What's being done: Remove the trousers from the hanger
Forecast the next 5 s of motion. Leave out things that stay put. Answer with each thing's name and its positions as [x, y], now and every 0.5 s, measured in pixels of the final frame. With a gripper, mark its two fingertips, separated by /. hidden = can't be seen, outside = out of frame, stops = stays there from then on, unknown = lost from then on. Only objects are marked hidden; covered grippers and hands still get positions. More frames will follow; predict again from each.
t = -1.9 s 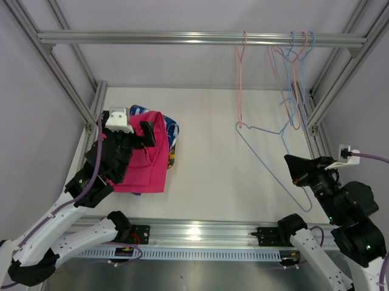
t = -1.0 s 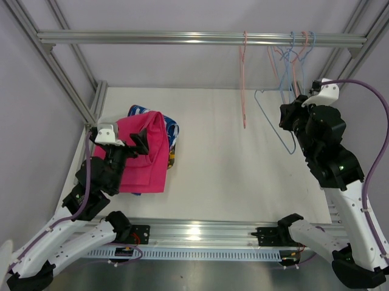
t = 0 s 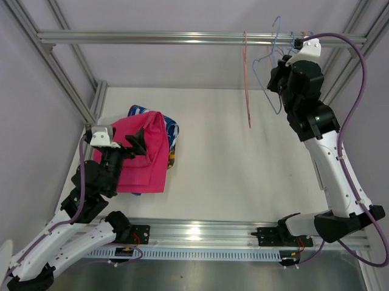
blue wire hanger: [269, 70] [275, 79] stops
pink wire hanger: [246, 79] [238, 79] [239, 79] [241, 79] [243, 79] [246, 79] [245, 79] [244, 79] [236, 79] stops
right gripper: [272, 71]/[274, 69] [270, 89]/[273, 87] [262, 125]/[271, 119] [255, 158]/[270, 150] [274, 121]/[292, 120] [299, 89]/[319, 95] [305, 96]/[325, 102] [306, 104]/[326, 110] [307, 106]/[321, 109] [306, 109]/[313, 108] [292, 110]/[296, 108]

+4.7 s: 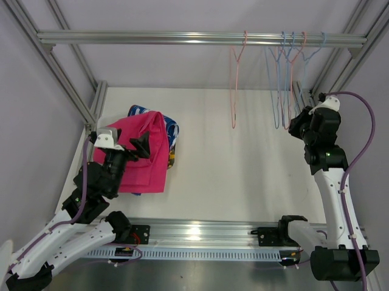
blue wire hanger: [275, 79] [273, 79] [264, 78] [242, 78] [227, 78] [229, 78] [232, 79] stops
pink wire hanger: [236, 79] [235, 79] [233, 79] [228, 78] [224, 78] [226, 78] [229, 79] stops
blue wire hanger: [284, 79] [279, 78] [267, 78] [244, 78] [228, 78] [231, 78] [234, 79] stops
pink wire hanger: [288, 79] [282, 79] [270, 78] [246, 78] [228, 78] [231, 79] [234, 79] stops
blue wire hanger: [301, 79] [287, 79] [271, 79] [248, 79] [231, 79] [235, 81] [238, 84] [242, 86] [246, 91] [246, 98] [242, 116]
right gripper: [303, 109]/[307, 107] [285, 110]/[288, 108] [265, 111]/[268, 110] [242, 114]/[245, 113] [225, 116]/[228, 115] [234, 120]/[237, 118] [243, 124]/[246, 122] [248, 128]/[251, 126] [252, 133]/[255, 131] [253, 136]/[256, 134] [252, 141]/[255, 139]

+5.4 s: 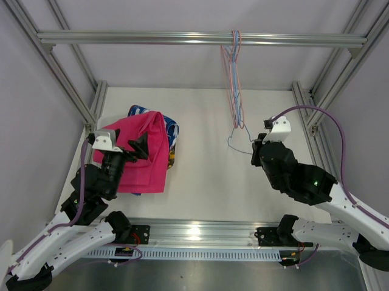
blue wire hanger: [233, 79] [233, 79] [233, 79] [233, 79] [233, 79] [233, 79] [233, 79] [233, 79] [231, 79] [225, 78] [226, 78]
pink wire hanger: [231, 79] [231, 79] [231, 79] [231, 79] [231, 79] [231, 79] [231, 79] [231, 79] [228, 79] [222, 78] [223, 78]
blue wire hanger: [235, 79] [235, 79] [235, 79] [235, 79] [235, 79] [235, 79] [235, 79] [235, 79] [232, 79] [227, 78] [227, 78]
pink wire hanger: [235, 79] [235, 79] [235, 79] [235, 79] [235, 79] [235, 79] [235, 79] [235, 79] [233, 79] [227, 79] [228, 79]
blue wire hanger: [242, 129] [247, 121] [251, 111] [253, 103] [259, 91] [261, 78] [256, 69] [253, 62] [248, 58] [238, 61] [235, 67]
right gripper: [253, 144]/[257, 142] [260, 136]/[263, 134] [265, 127]/[268, 126] [265, 122]/[268, 121] [270, 111]/[273, 109] [270, 98]/[274, 96] [264, 88]/[267, 86] [262, 82]/[265, 80] [256, 88]/[259, 86] [240, 107]/[244, 105] [238, 117]/[245, 116]

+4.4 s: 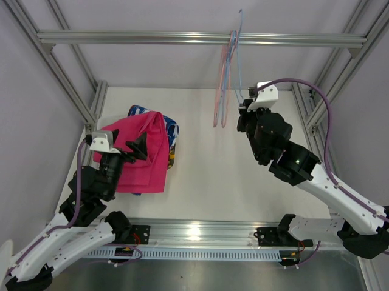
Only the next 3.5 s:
blue wire hanger: [238, 61] [235, 67] [232, 73] [229, 79] stops
right gripper: [241, 105]/[244, 104] [238, 116]/[245, 115] [235, 126]/[246, 126] [232, 136]/[247, 137] [218, 170]/[257, 158] [238, 157]/[280, 148] [302, 124]/[341, 130] [288, 117]/[331, 133]

